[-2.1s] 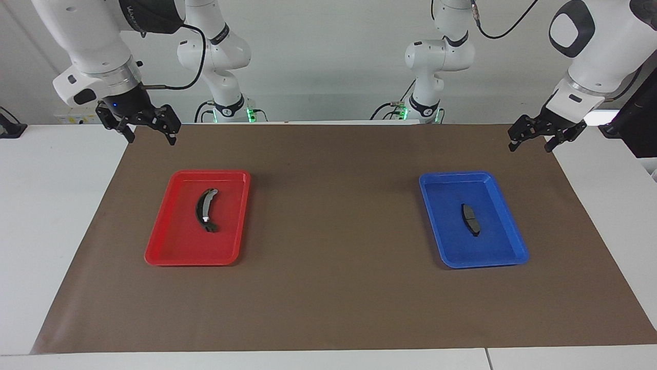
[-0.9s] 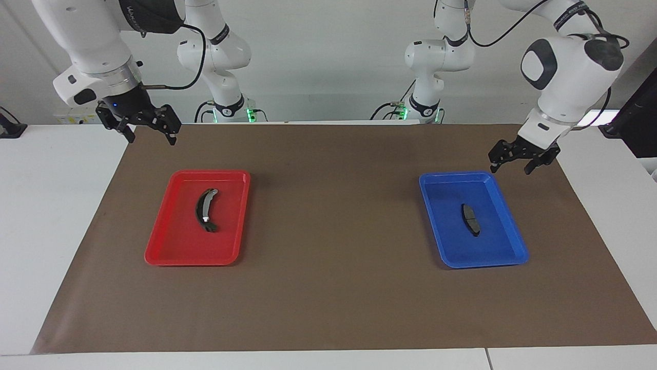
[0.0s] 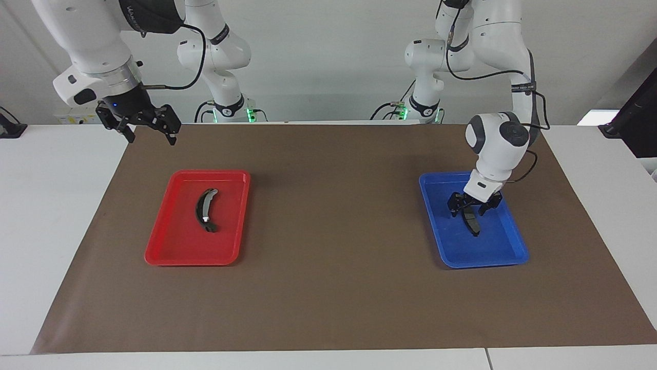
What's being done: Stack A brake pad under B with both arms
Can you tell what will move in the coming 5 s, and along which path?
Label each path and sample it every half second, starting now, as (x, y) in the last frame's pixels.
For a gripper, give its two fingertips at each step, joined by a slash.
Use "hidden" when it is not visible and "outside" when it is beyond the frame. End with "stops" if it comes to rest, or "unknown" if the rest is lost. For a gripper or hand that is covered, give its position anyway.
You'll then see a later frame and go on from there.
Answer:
small dark flat brake pad: (470, 219) (464, 219) (452, 219) (378, 216) (347, 216) stops
curved grey and black brake shoe: (206, 210) (206, 210) (206, 210) (206, 210) (206, 210) (206, 210) (206, 210) (212, 209) (263, 211) (313, 214) (336, 215)
robot's left gripper: (457, 215)/(482, 213) (463, 218)/(475, 217) (447, 214)/(459, 214) (370, 213)/(382, 213) (338, 213)/(348, 213) (334, 212)/(359, 213) (402, 199)/(432, 198) (486, 174)/(517, 173) (535, 133)/(569, 132) (530, 130)/(563, 130) (531, 130)/(565, 129)
robot's right gripper: (132, 139)/(171, 142) (134, 140)/(173, 142) (138, 142)/(175, 145) (168, 182)/(200, 182) (185, 210)/(214, 209) (188, 214)/(216, 211) (197, 216)/(210, 214) (201, 215)/(214, 213) (253, 215)/(267, 213) (302, 222)/(315, 219) (326, 221)/(339, 219)

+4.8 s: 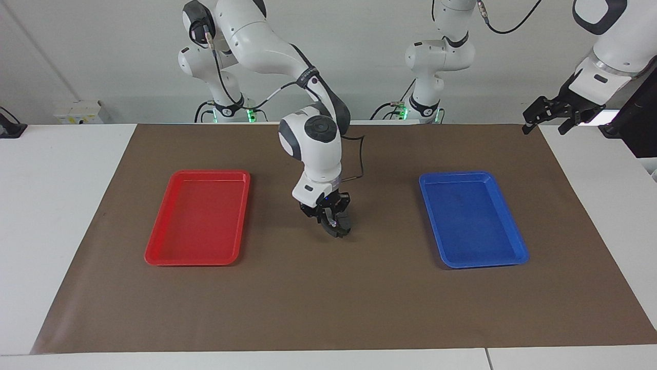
robot's right gripper: (319, 222)/(332, 220) (331, 222)/(344, 220) (332, 223)/(344, 221) (332, 221)/(344, 219) (331, 221)/(343, 219) (329, 218)/(351, 215) (297, 218)/(328, 218) (217, 210)/(251, 214) (160, 179)/(195, 185) (137, 151)/(172, 158) (131, 135)/(168, 140)

